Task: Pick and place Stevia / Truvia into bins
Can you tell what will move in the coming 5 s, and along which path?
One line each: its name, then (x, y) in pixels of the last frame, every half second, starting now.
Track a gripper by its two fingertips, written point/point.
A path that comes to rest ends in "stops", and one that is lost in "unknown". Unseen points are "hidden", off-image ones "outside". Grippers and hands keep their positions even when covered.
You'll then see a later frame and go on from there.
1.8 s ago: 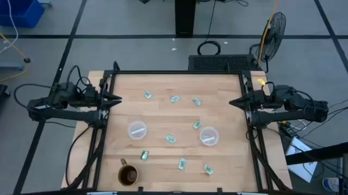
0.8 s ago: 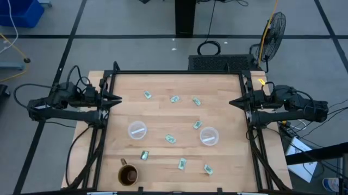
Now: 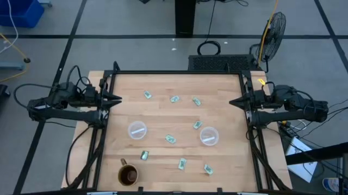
robot's left gripper: (123, 98)/(123, 101) (123, 98)/(123, 101) (123, 97)/(123, 100) (128, 83)/(129, 86) (133, 73)/(134, 75) (134, 73)/(136, 75) stops
robot's right gripper: (229, 102)/(229, 102) (233, 97)/(233, 96) (218, 92)/(218, 92) (200, 80)/(202, 76) (195, 91)/(197, 87) (194, 99)/(196, 95) (192, 102)/(193, 98) (194, 99)/(195, 98) (192, 102)/(192, 102) (206, 138)/(206, 138) (206, 136)/(206, 136)

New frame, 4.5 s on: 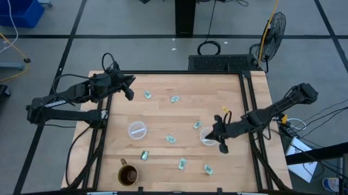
robot's left gripper: (134, 75)/(136, 77) (134, 75)/(136, 77) (134, 75)/(136, 77) (134, 75)/(136, 77) (137, 76)/(139, 78) (143, 88)/(144, 89) (145, 92)/(146, 93) stops
robot's right gripper: (206, 138)/(206, 138) (206, 136)/(206, 136) (205, 138)/(205, 138) (204, 138)/(205, 136) (204, 125)/(204, 122) (205, 109)/(206, 107) stops

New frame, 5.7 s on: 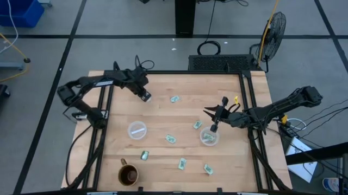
green sweetener packet: (148, 98) hidden (135, 128) (137, 131) stops
robot's left gripper: (145, 95)/(146, 95) (127, 112)/(127, 112) (135, 125)/(135, 125) (135, 129)/(135, 129) (136, 128)/(136, 129) (138, 127)/(139, 129) (149, 112)/(149, 115) (152, 96)/(152, 98) (149, 90)/(150, 92) stops
robot's right gripper: (204, 110)/(205, 108) (204, 110)/(205, 108) (204, 110)/(205, 108) (204, 110)/(205, 108) (204, 110)/(205, 108) (203, 110)/(205, 105) (198, 113)/(200, 109) (196, 120)/(197, 116) (196, 124)/(197, 120) (197, 122)/(199, 119) (199, 120)/(199, 120)

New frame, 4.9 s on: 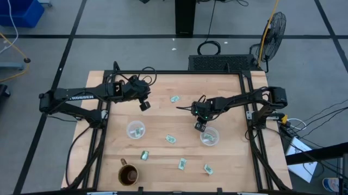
green sweetener packet: (197, 125) hidden hidden (209, 138) stops
green sweetener packet: (175, 99) (175, 99) (175, 99) (175, 99) (175, 99) (175, 99) (175, 99) (175, 99) (175, 99) (176, 100) (167, 101)
robot's left gripper: (150, 90)/(150, 92) (150, 90)/(150, 92) (150, 90)/(151, 92) (151, 90)/(152, 92) (152, 89)/(153, 91) (159, 93)/(160, 95) (170, 94)/(171, 95) (170, 97)/(172, 98) (171, 98)/(172, 99) (172, 98)/(172, 99) (169, 96)/(169, 96)
robot's right gripper: (198, 121)/(198, 120) (209, 127)/(209, 127) (209, 135)/(209, 135) (208, 135)/(208, 135) (208, 138)/(208, 136) (205, 130)/(205, 127) (201, 113)/(202, 111) stops

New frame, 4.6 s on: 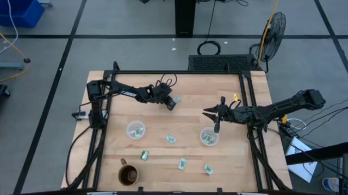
green sweetener packet: (176, 100) (165, 101) (133, 122) (135, 127) (137, 130) stops
robot's left gripper: (172, 99)/(172, 99) (163, 98)/(163, 98) (132, 118)/(132, 118) (136, 127)/(136, 127) (134, 127)/(134, 128) (136, 127)/(137, 129) (151, 117)/(151, 119) (159, 120)/(159, 122) (165, 123)/(165, 125) (171, 133)/(171, 135) (170, 132)/(169, 138)

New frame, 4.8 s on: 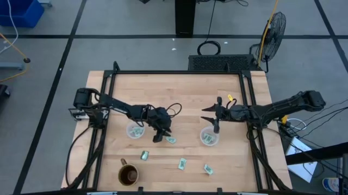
green sweetener packet: (171, 139) (169, 134) (167, 130) (165, 126) (162, 123) (158, 121) (155, 118) (152, 116) (149, 113) (140, 125) (138, 131)
robot's left gripper: (171, 132)/(170, 136) (169, 131)/(168, 137) (166, 129)/(166, 134) (161, 116)/(161, 118) (158, 116)/(158, 116) (150, 112)/(150, 113) (156, 114)/(156, 118) (156, 112)/(156, 115) (150, 111)/(150, 111) (135, 124)/(135, 124) (136, 128)/(136, 129)
robot's right gripper: (201, 116)/(202, 110) (200, 111)/(202, 105) stops

